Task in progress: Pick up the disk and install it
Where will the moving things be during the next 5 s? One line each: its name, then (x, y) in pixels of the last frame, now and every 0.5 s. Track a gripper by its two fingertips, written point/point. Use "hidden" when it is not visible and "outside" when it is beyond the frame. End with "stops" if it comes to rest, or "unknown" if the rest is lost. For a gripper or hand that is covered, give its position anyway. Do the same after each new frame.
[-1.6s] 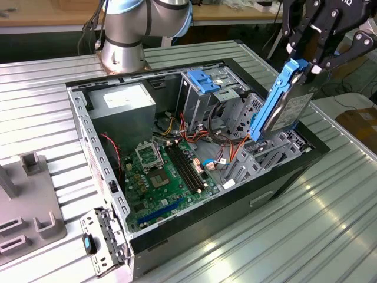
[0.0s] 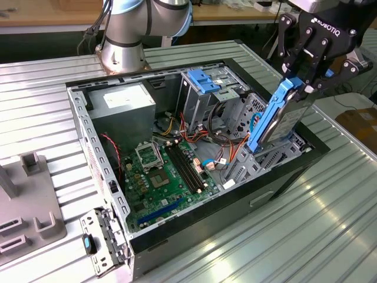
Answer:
hard disk in blue caddy: (285, 115) (284, 115) (283, 117) (281, 119) (279, 121) (277, 124) (275, 126) (272, 131) (270, 135) (262, 148) (257, 157)
gripper: (287, 85)/(299, 96) (286, 85)/(298, 96) (285, 86)/(297, 97) (284, 89)/(295, 99) (283, 91)/(294, 102) (281, 95)/(292, 105) (277, 104)/(287, 115) (273, 113)/(284, 123) (270, 119)/(280, 129) stops

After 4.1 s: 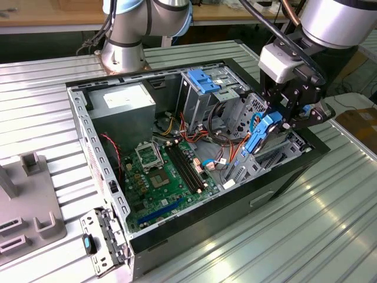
hard disk in blue caddy: (269, 136) (260, 151) (257, 157) stops
gripper: (270, 119)/(280, 129) (269, 117)/(282, 131) (271, 117)/(284, 130) (272, 120)/(285, 132) (272, 120)/(284, 133) (265, 124)/(277, 137) (267, 123)/(279, 136) stops

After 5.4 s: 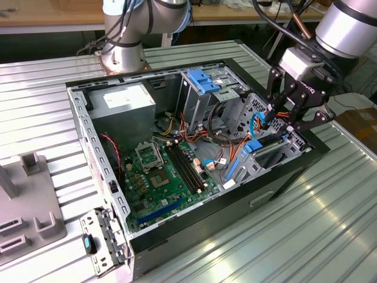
gripper: (271, 121)/(282, 134) (267, 119)/(278, 131) (265, 119)/(276, 131) (265, 119)/(276, 131) (267, 122)/(274, 129) (269, 124)/(271, 126) (271, 126)/(273, 129) (271, 130)/(273, 133) stops

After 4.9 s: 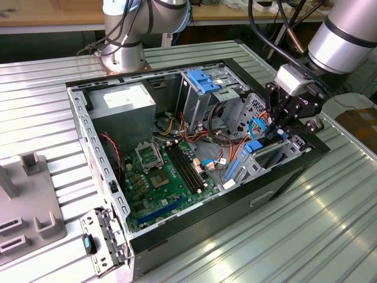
gripper: (272, 133)/(274, 135) (271, 133)/(273, 135) (271, 132)/(273, 135) (271, 133)/(273, 135) (269, 135)/(271, 137) (268, 135)/(271, 139) (267, 132)/(275, 140) (274, 120)/(282, 129) (272, 120)/(281, 129) stops

